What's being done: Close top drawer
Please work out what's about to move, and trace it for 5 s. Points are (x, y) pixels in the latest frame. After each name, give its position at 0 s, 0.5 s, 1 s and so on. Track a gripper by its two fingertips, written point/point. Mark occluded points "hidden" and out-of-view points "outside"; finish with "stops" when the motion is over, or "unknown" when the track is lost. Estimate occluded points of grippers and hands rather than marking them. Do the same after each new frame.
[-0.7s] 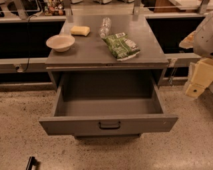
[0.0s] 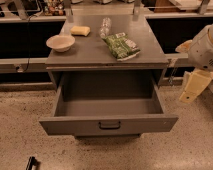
robot gripper with yellow fingers: (176, 50)/(180, 104) (171, 61)/(177, 116) (172, 73)/(174, 126) (169, 78)/(172, 131) (163, 94)/(166, 134) (158, 113)/(159, 134) (155, 126)/(156, 129) (148, 127)/(148, 130) (140, 129)/(141, 131) (135, 128)/(135, 130) (133, 122)/(133, 125)

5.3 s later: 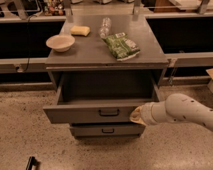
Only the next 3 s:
grey drawer with black handle: (108, 97) (108, 93) (108, 90) (107, 88) (107, 86) stops
robot gripper with yellow fingers: (130, 117)/(130, 119) (128, 108)/(128, 111) (127, 103)/(127, 106) (126, 99)/(127, 101) (125, 95)/(125, 97) (124, 97)/(125, 99) (123, 99)/(124, 101)

